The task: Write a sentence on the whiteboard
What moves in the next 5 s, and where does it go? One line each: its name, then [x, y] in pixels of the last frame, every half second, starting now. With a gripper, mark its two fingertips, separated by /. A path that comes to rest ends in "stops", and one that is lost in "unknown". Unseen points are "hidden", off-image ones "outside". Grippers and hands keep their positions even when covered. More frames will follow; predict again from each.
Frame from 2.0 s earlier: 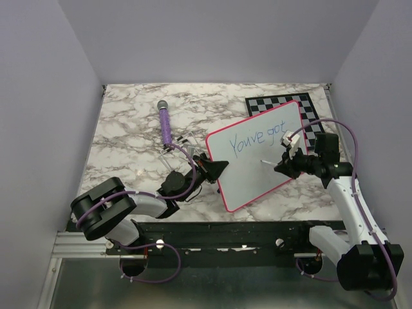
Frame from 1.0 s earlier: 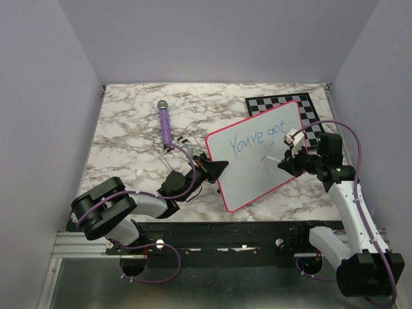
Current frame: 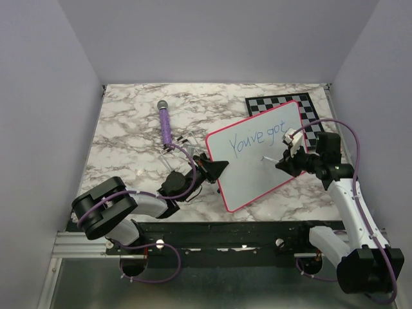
robot's right gripper: [277, 164]/[278, 163] [277, 164]/[278, 163] [277, 164]/[278, 163] [277, 166]/[278, 165] [277, 171]/[278, 170] [280, 173]/[281, 172] [282, 159]/[283, 158] [281, 157]/[282, 156] [281, 160]/[282, 159] [281, 170]/[282, 169] [281, 171]/[282, 170]

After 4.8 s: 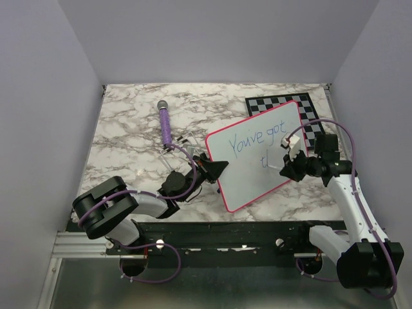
white marker pen: [279, 169] [279, 165] [279, 162] [280, 159] [281, 160] [282, 163] [283, 163] [283, 156] [283, 153] [282, 155] [282, 158]
robot's right gripper: [281, 172]/[282, 171] [281, 168]/[282, 167] [281, 165]/[282, 164] [282, 163]/[283, 162] [283, 162]/[284, 161] [284, 167]/[285, 166] [285, 170]/[286, 169] [285, 159]/[287, 158] [284, 157]/[285, 156] [284, 158]/[285, 157] [285, 161]/[286, 160]

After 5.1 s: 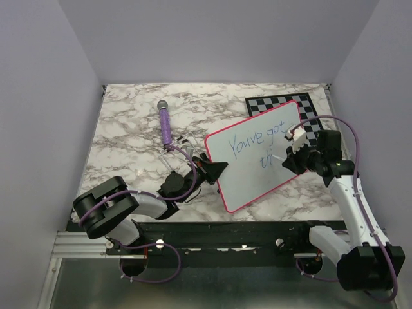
robot's right gripper: [284, 163]/[285, 162] [284, 164]/[285, 163] [285, 163]/[286, 162] [286, 162]/[287, 161] [286, 166]/[287, 165] [286, 171]/[287, 170] [287, 167]/[288, 166] [291, 159]/[293, 158] [291, 159]/[292, 158] stops

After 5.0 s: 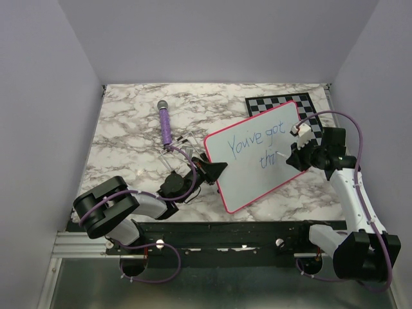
white marker pen: [287, 157] [286, 159] [287, 160] [289, 160] [289, 162] [289, 165] [288, 167] [290, 159] [295, 155] [299, 153] [302, 152]
robot's right gripper: [288, 160]/[289, 160] [288, 163]/[289, 162] [289, 164]/[290, 163] [291, 164]/[292, 163] [291, 165]/[292, 165] [290, 169]/[291, 168] [289, 169]/[290, 168] [291, 163]/[292, 162] [296, 159]/[298, 158] [302, 158]/[303, 157] [304, 157]/[305, 157]

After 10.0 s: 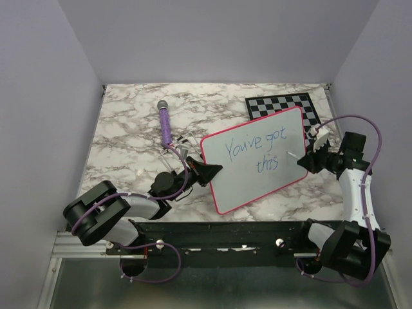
white marker pen: [297, 157] [296, 159] [296, 162] [299, 160] [299, 158] [299, 157] [299, 164] [297, 171] [299, 157] [302, 150] [303, 149]
robot's right gripper: [299, 161]/[300, 160] [297, 163]/[298, 162] [297, 167]/[298, 166] [301, 163]/[302, 162] [300, 161]/[301, 160] [300, 161]/[301, 160] [301, 167]/[302, 167] [299, 175]/[300, 174] [299, 161]/[300, 160] [306, 153]/[308, 152] [306, 152]/[307, 151]

